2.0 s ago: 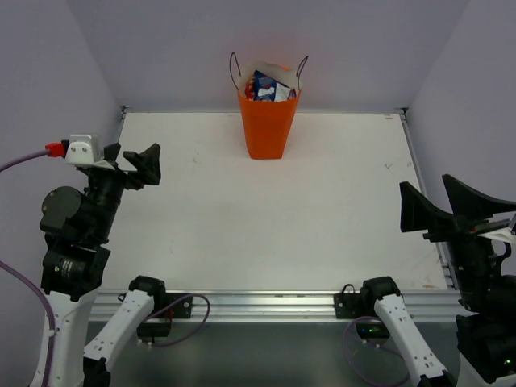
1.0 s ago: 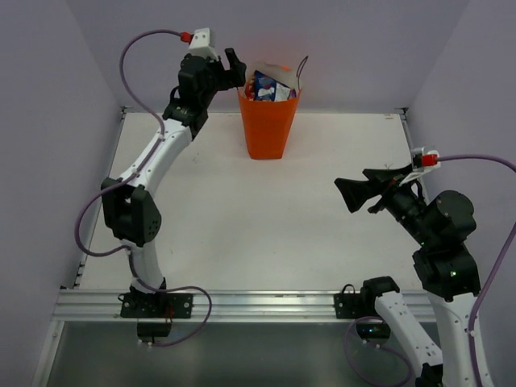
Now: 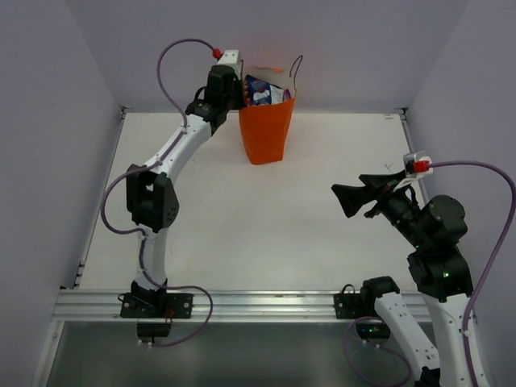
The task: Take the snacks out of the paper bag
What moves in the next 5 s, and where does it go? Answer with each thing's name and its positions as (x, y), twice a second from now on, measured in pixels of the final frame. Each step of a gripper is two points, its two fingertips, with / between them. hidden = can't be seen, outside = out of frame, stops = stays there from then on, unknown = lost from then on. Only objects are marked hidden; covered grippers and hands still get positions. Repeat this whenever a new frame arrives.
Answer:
orange paper bag: (267, 115) (239, 166) (218, 200) (216, 199) (206, 196) stops
blue and white snack packet: (264, 95) (237, 150) (222, 188) (220, 192) (213, 198) (209, 198) (210, 188) (231, 166) (299, 145) (305, 162) (306, 163)
purple snack packet: (283, 98) (254, 153) (235, 201) (230, 204) (221, 208) (217, 207) (215, 207) stops
large red snack bag: (248, 95) (221, 150) (204, 180) (201, 180) (199, 177) (198, 177) (196, 178) (193, 181) (200, 178) stops
robot's left gripper: (242, 96)/(242, 96) (214, 155)/(214, 155) (187, 170)/(187, 170) (186, 162)/(186, 162) (183, 160)/(183, 160) (186, 163)/(186, 163) (185, 164)/(185, 164) (180, 161)/(180, 161) (184, 163)/(184, 163) (187, 164)/(187, 164) (188, 165)/(188, 165)
robot's right gripper: (334, 183)/(359, 174) (333, 182)/(358, 172) (287, 171)/(309, 154) (203, 173)/(231, 159) (211, 200)/(239, 195) (204, 193)/(226, 191) (216, 190)/(217, 190) (248, 143)/(248, 143) (308, 139)/(308, 139) (275, 146)/(302, 141) (214, 200)/(227, 178)

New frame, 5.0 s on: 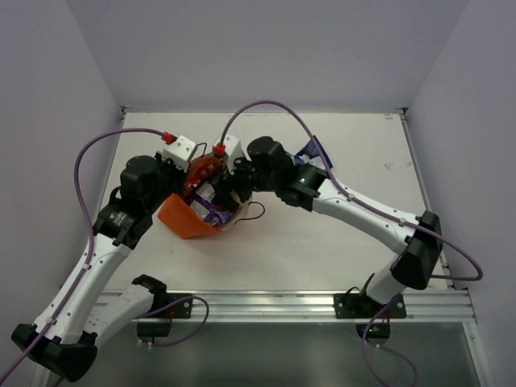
orange paper bag: (206, 195) (206, 196) (209, 198) (216, 204) stops
purple snack packet: (212, 205) (212, 206) (214, 206) (222, 201) (222, 206) (222, 207) (222, 208) (222, 210) (223, 209) (243, 188) (300, 140)
large red snack bag: (201, 179) (199, 181) (199, 185) (202, 190) stops
robot's right gripper: (214, 200)/(226, 178) (215, 206)/(226, 191) (225, 202)/(226, 201) (225, 185)/(226, 184) (220, 200)/(230, 188) (217, 201)/(231, 183) (211, 196)/(220, 180) (213, 206)/(223, 190) (224, 204)/(230, 195) (224, 186)/(225, 184) (317, 129)/(319, 128)

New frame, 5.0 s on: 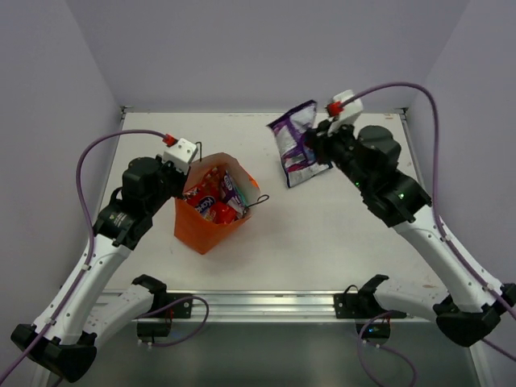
orange paper bag: (214, 202) (214, 202) (214, 202) (214, 202) (214, 202) (213, 201) (212, 195) (216, 182) (215, 189) stops
purple snack packet: (295, 138) (351, 169) (351, 178) stops
purple snack packet: (231, 194) (231, 194) (231, 194) (231, 194) (231, 195) (247, 174) (281, 142) (277, 201) (280, 232) stops
teal candy packet: (239, 195) (239, 195) (239, 195) (239, 195) (239, 195) (237, 195) (234, 191) (239, 181) (237, 188) (237, 189) hidden
large red snack bag: (204, 193) (204, 193) (204, 193) (204, 193) (204, 193) (204, 192) (205, 189) (210, 179) (210, 185) stops
small red snack packet: (222, 214) (222, 214) (222, 214) (222, 214) (222, 214) (220, 213) (218, 210) (219, 199) (217, 206) stops
robot's left gripper: (186, 169)/(186, 169) (186, 169)/(186, 169) (186, 169)/(186, 169) (186, 169)/(186, 169) (186, 169)/(186, 169) (185, 169)/(185, 169) (187, 157)/(187, 157) (197, 142)/(197, 142) (201, 156)/(201, 156) stops
robot's right gripper: (306, 131)/(308, 130) (359, 172)/(361, 173) (315, 145)/(339, 150) (215, 178)/(234, 166) (223, 190)/(232, 185) (231, 178)/(231, 178) (310, 119)/(311, 119) (278, 191)/(278, 191) (278, 216)/(298, 212) (238, 168)/(257, 159) (231, 196)/(248, 189)

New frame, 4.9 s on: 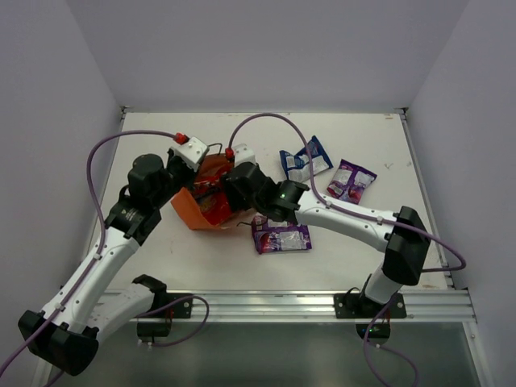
teal candy packet: hidden hidden hidden (245, 147) (338, 122) (262, 154) (270, 171) (275, 176) stops
robot's left gripper: (203, 158)/(203, 158) (203, 160)/(203, 160) (201, 160)/(201, 160) (195, 155)/(195, 155) (191, 153)/(191, 153) (186, 158)/(186, 158) (185, 160)/(185, 160) (187, 160)/(187, 160) (190, 161)/(190, 161) (190, 163)/(190, 163) (186, 160)/(186, 160)
robot's right gripper: (230, 197)/(247, 190) (232, 190)/(249, 185) (239, 184)/(240, 184) (240, 150)/(240, 149) (333, 119)/(333, 119) (273, 152)/(274, 152) (265, 178)/(287, 176) (236, 152)/(260, 135) (201, 175)/(226, 171) (200, 179)/(205, 180) (210, 173)/(211, 173)

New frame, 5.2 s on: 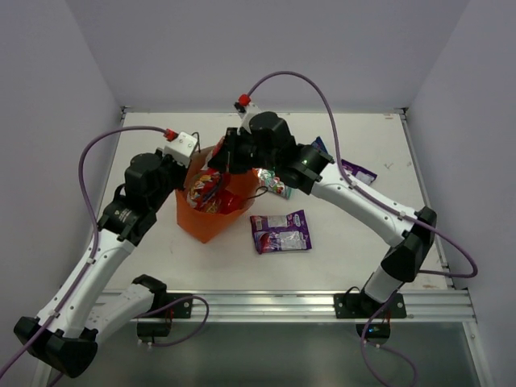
orange paper bag: (215, 194) (203, 189) (202, 189) (208, 194) (211, 198) (211, 198) (209, 196) (206, 193) (202, 193) stops
large red snack bag: (207, 177) (238, 145) (331, 107) (336, 123) (345, 141) (349, 157) stops
small red snack packet: (227, 203) (204, 198) (204, 197) (208, 202) (210, 206) (210, 206) (209, 205) (206, 200) (203, 195) stops
robot's left gripper: (184, 160)/(184, 160) (175, 156)/(175, 156) (177, 156)/(177, 156) (186, 161)/(186, 161) (191, 164)/(191, 164) stops
robot's right gripper: (210, 162)/(210, 162) (244, 120)/(244, 119) (335, 74)/(335, 74) (352, 113)/(353, 113) (362, 118)/(384, 135) (273, 140)/(299, 135) (205, 207)/(228, 197) (200, 204)/(226, 199) (207, 202)/(212, 201) (205, 181)/(205, 181) (196, 196)/(222, 198)

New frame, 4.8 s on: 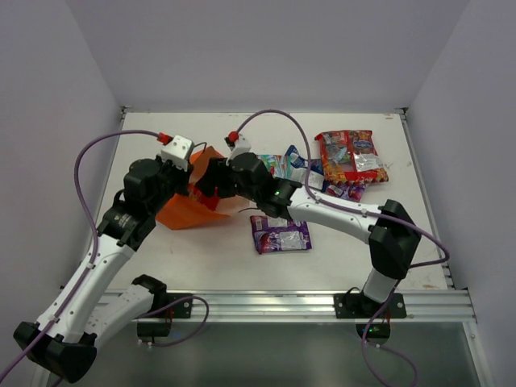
small red snack packet: (204, 196) (202, 194) hidden hidden (211, 197) (207, 197) (199, 205) (203, 205) (206, 204) stops
robot's left gripper: (192, 166)/(192, 166) (196, 166)/(196, 166) (199, 167)/(199, 167) (199, 169)/(199, 169) (196, 166)/(196, 166) (191, 164)/(191, 164) (192, 162)/(192, 162) (197, 172)/(197, 172) (202, 174)/(202, 174) (199, 171)/(199, 171) (199, 168)/(199, 168)
robot's right gripper: (197, 184)/(213, 182) (188, 199)/(214, 205) (184, 205)/(198, 207) (191, 207)/(191, 207) (198, 186)/(198, 186) (206, 176)/(212, 174) (194, 236)/(205, 224) (207, 210)/(230, 197) (202, 204)/(225, 188) (201, 207)/(221, 191) (200, 200)/(223, 186)

